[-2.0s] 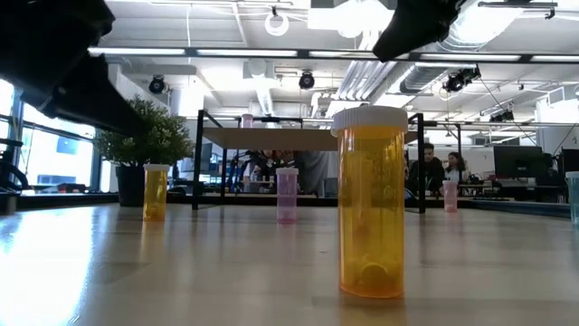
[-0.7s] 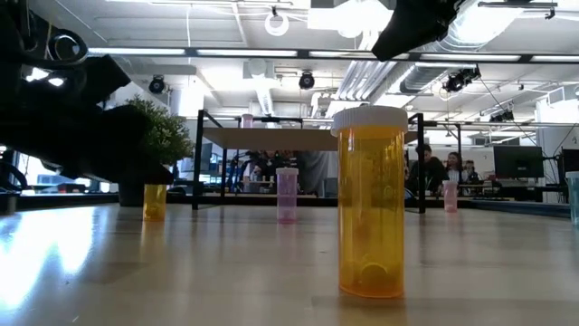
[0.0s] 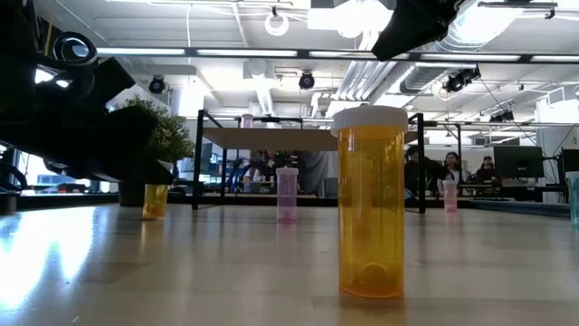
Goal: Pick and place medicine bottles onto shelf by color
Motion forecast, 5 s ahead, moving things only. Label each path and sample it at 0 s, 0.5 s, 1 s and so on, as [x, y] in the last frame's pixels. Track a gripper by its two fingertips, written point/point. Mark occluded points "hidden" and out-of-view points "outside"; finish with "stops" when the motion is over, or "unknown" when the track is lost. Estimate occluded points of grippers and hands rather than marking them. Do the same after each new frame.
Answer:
amber medicine bottle: [157, 190] [168, 169] [202, 96] [239, 53] [265, 43] [276, 62] [287, 94] [283, 113] [281, 115] [282, 121] [283, 122]
robot's left gripper: [167, 177]/[174, 178] [180, 156]/[188, 156] [206, 83]/[214, 81] [253, 29]/[260, 24] [266, 42]/[272, 38] [276, 50]/[281, 47] [292, 89]/[298, 88] [282, 106]/[288, 106] [279, 110]/[286, 110] [279, 115]/[286, 115] [281, 116]/[288, 116]
robot's right gripper: [375, 53]/[380, 59] [375, 53]/[380, 59] [365, 38]/[370, 45] [361, 21]/[367, 28] [362, 26]/[368, 33] stops

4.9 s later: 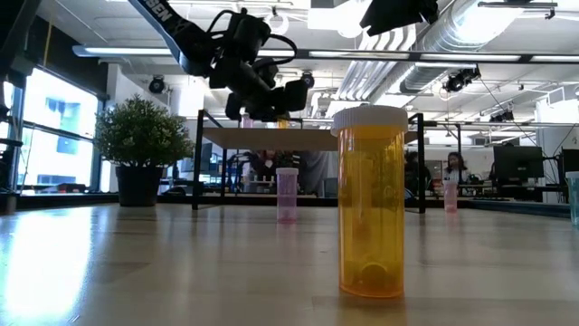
robot's left gripper: [280, 117]/[286, 116] [281, 118]/[288, 118] [281, 120]/[287, 120] [278, 120]/[287, 120] [277, 121]/[289, 120] [275, 120]/[292, 119] [275, 115]/[293, 114] [280, 94]/[297, 91] [294, 45]/[309, 41] [273, 45]/[284, 35] [263, 28]/[268, 8]
robot's right gripper: [362, 26]/[369, 34] [362, 26]/[369, 34] [362, 26]/[369, 34] [362, 26]/[369, 34] [362, 26]/[369, 34] [362, 26]/[369, 34] [362, 26]/[369, 34] [362, 26]/[369, 34] [376, 33]/[381, 43] [414, 48]/[420, 58] [484, 41]/[490, 59]

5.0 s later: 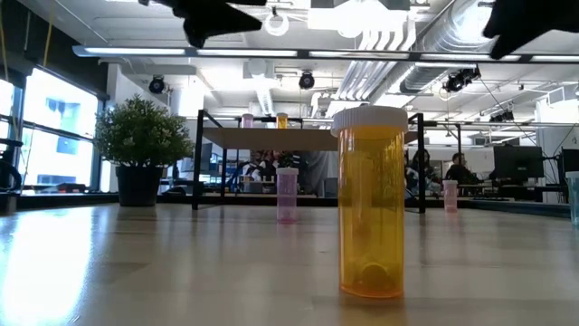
robot's left gripper: [262, 26]/[267, 5] [247, 3]/outside [245, 3]/outside outside outside stops
robot's right gripper: [492, 40]/[497, 59] outside outside outside outside outside outside outside outside outside outside

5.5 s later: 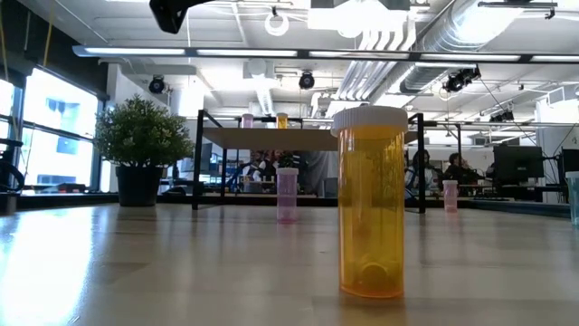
pink medicine bottle: hidden [484, 61] [391, 61] [357, 58] [338, 77] [328, 102] [327, 120] [326, 123] stops
robot's left gripper: outside outside [235, 16]/outside [238, 45]/[244, 33] [237, 53]/[243, 43] [236, 57]/[241, 48] stops
robot's right gripper: outside [482, 32]/[471, 48] [379, 47]/[379, 53] [354, 45]/[355, 49] [335, 67]/[336, 69] [326, 94]/[326, 96] [324, 109]/[325, 111] [322, 117]/[323, 119] stops

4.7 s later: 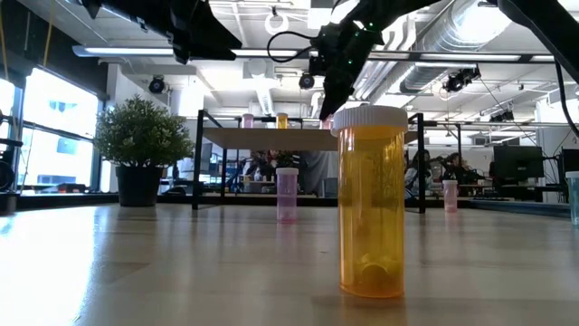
robot's left gripper: [236, 57]/[241, 48] [236, 57]/[241, 48] [236, 57]/[241, 48] [234, 59]/[239, 51] [228, 49]/[231, 36] [239, 58]/[241, 44] [226, 47]/[219, 24] [137, 35]/outside outside outside outside
robot's right gripper: [321, 118]/[321, 120] [321, 119]/[322, 120] [319, 111]/[321, 113] [320, 107]/[321, 109] [323, 74]/[325, 78] [331, 15]/[332, 28] [346, 2]/[347, 19] [358, 3]/[357, 26] outside/[362, 18] outside/[359, 10] outside/[358, 12]

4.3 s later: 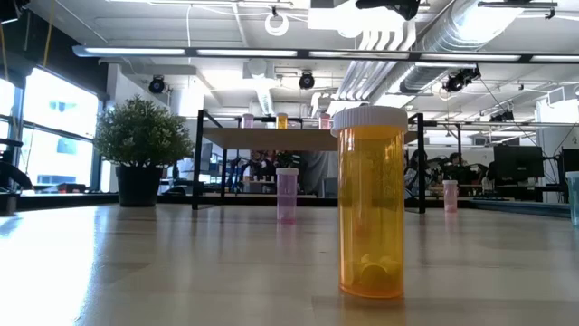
amber medicine bottle: hidden hidden hidden hidden hidden hidden hidden hidden hidden [118, 127] [185, 108]
robot's left gripper: outside outside outside outside outside outside outside outside outside [48, 128]/[12, 117] [203, 105]/[193, 101]

